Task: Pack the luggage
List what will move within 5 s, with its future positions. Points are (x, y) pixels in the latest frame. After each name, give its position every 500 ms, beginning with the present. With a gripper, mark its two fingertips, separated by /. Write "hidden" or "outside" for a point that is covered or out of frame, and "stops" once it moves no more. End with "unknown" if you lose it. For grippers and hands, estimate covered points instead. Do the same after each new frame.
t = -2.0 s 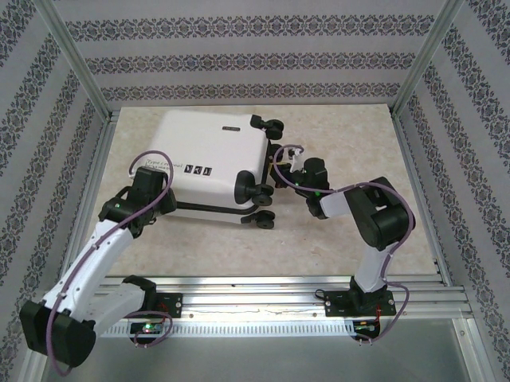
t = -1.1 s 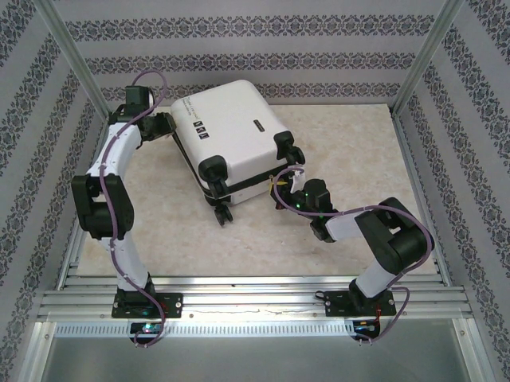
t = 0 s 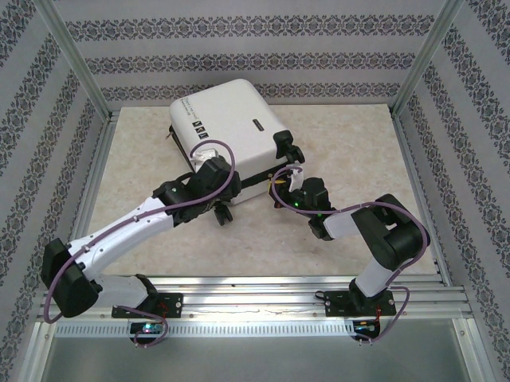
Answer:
white wheeled suitcase: (231, 143) (231, 143) (231, 143) (231, 143) (228, 144) (224, 145) (219, 147) stops
robot's left gripper: (210, 183)/(233, 179) (208, 184)/(231, 181) (211, 185)/(226, 183) (209, 184)/(223, 183) (199, 184)/(211, 181) (184, 183)/(196, 182) (167, 179)/(178, 177) (153, 170)/(173, 166) (169, 175)/(188, 171) (216, 185)/(236, 187) (243, 179)/(264, 182)

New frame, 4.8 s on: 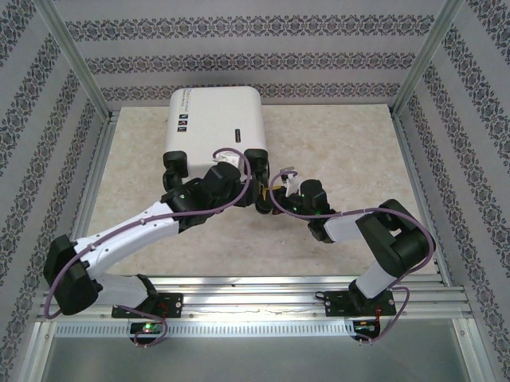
white wheeled suitcase: (217, 147) (217, 147) (217, 147) (213, 148) (212, 148) (213, 149) (215, 150) (217, 152) (220, 153) (225, 154) (228, 154)
robot's left gripper: (234, 182)/(254, 185) (249, 176)/(269, 179) (252, 179)/(266, 181) (248, 182)/(258, 184) (243, 189)/(252, 192) (242, 192)/(252, 195) (243, 195)/(251, 200) (245, 197)/(253, 202) (247, 199)/(255, 204) (250, 202)/(257, 207) (261, 209)/(265, 213)
robot's right gripper: (264, 190)/(264, 190) (265, 190)/(265, 190) (266, 191)/(266, 191) (268, 190)/(268, 190) (268, 190)/(268, 190) (269, 184)/(269, 184) (271, 181)/(271, 181) (274, 179)/(274, 179) (277, 176)/(277, 176) (280, 174)/(280, 174) (283, 169)/(283, 169)

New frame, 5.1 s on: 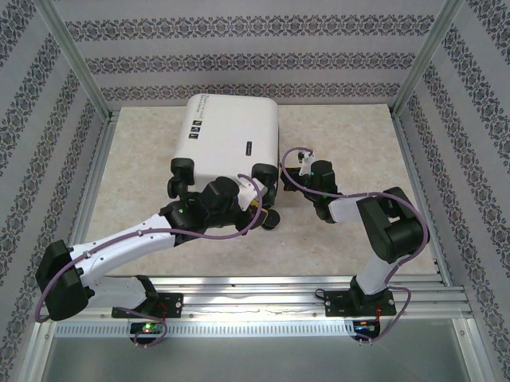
white wheeled suitcase: (229, 154) (229, 154) (229, 154) (228, 154) (227, 153) (226, 152) (224, 152) (221, 155) (216, 160) (213, 164) (213, 167)
robot's left gripper: (261, 208)/(266, 213) (258, 199)/(274, 214) (264, 195)/(282, 207) (259, 191)/(280, 201) (258, 187)/(277, 192) (250, 186)/(264, 189) (249, 186)/(260, 189) (237, 194)/(247, 199) (226, 201)/(236, 206) (214, 207)/(224, 212) (214, 210)/(223, 216)
robot's right gripper: (283, 169)/(283, 169) (282, 169)/(282, 169) (282, 169)/(282, 169) (282, 169)/(283, 169) (283, 168)/(283, 168) (281, 169)/(281, 169) (281, 169)/(281, 169) (279, 171)/(279, 171) (276, 175)/(276, 175) (272, 178)/(272, 178) (286, 168)/(286, 168)

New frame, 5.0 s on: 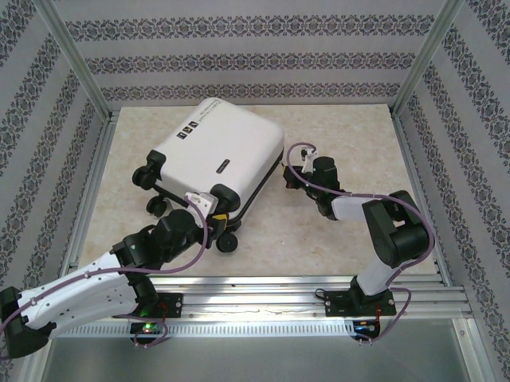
white wheeled suitcase: (213, 167) (214, 169) (214, 169) (220, 167) (223, 165) (223, 164) (224, 159) (225, 152) (226, 146) stops
robot's left gripper: (214, 210)/(223, 216) (212, 212)/(221, 219) (207, 208)/(220, 216) (208, 194)/(224, 203) (235, 201)/(245, 209) (237, 216)/(246, 222) (211, 202)/(222, 205) (184, 193)/(194, 191) (176, 195)/(190, 190) (183, 197)/(198, 188) (183, 194)/(197, 184)
robot's right gripper: (286, 168)/(286, 168) (292, 165)/(292, 165) (292, 165)/(292, 165) (298, 163)/(298, 163) (298, 163)/(298, 163) (298, 163)/(298, 163) (296, 165)/(296, 166) (287, 171)/(287, 171) stops

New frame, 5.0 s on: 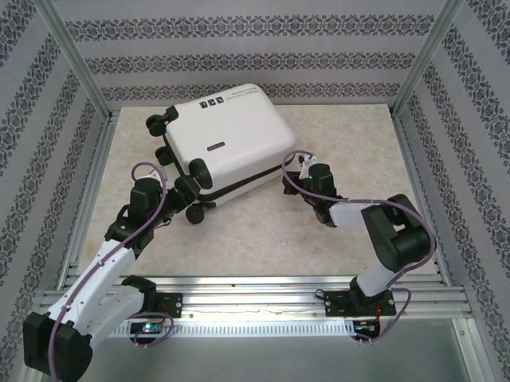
robot's left gripper: (183, 194)/(197, 184) (184, 191)/(193, 184) (180, 193)/(190, 187) (170, 187)/(179, 181) (193, 193)/(204, 183) (192, 187)/(203, 175) (185, 178)/(196, 165) (188, 174)/(195, 166) (171, 168)/(179, 160) (163, 149)/(163, 149) (166, 180)/(173, 168)
robot's right gripper: (284, 173)/(284, 173) (285, 173)/(285, 173) (291, 170)/(291, 170) (296, 167)/(296, 167) (294, 168)/(294, 168) (293, 170)/(293, 170) (293, 169)/(293, 169) (293, 169)/(294, 169) (285, 178)/(285, 178) (283, 184)/(283, 184) (283, 184)/(283, 184)

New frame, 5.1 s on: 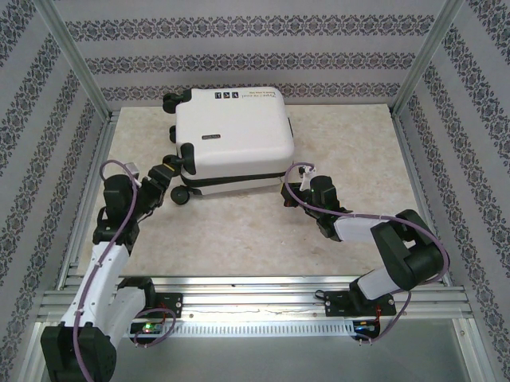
white wheeled suitcase: (231, 141) (231, 141) (231, 141) (232, 140) (233, 139) (234, 139) (233, 140) (232, 141) (228, 142) (223, 143) (220, 143)
robot's left gripper: (167, 183)/(173, 170) (169, 172)/(171, 157) (178, 163)/(180, 148) (175, 160)/(176, 151) (177, 154)/(176, 147) (178, 154)/(176, 146) (178, 156)/(175, 148) (178, 160)/(175, 152) (170, 165)/(167, 157) (166, 162)/(163, 154) (164, 162)/(160, 155)
robot's right gripper: (283, 184)/(283, 184) (283, 184)/(283, 184) (283, 184)/(283, 184) (283, 184)/(283, 184) (283, 184)/(283, 184) (290, 181)/(290, 181) (297, 178)/(297, 178) (302, 173)/(302, 173) (298, 170)/(298, 170) (294, 171)/(295, 171) (293, 160)/(293, 160)

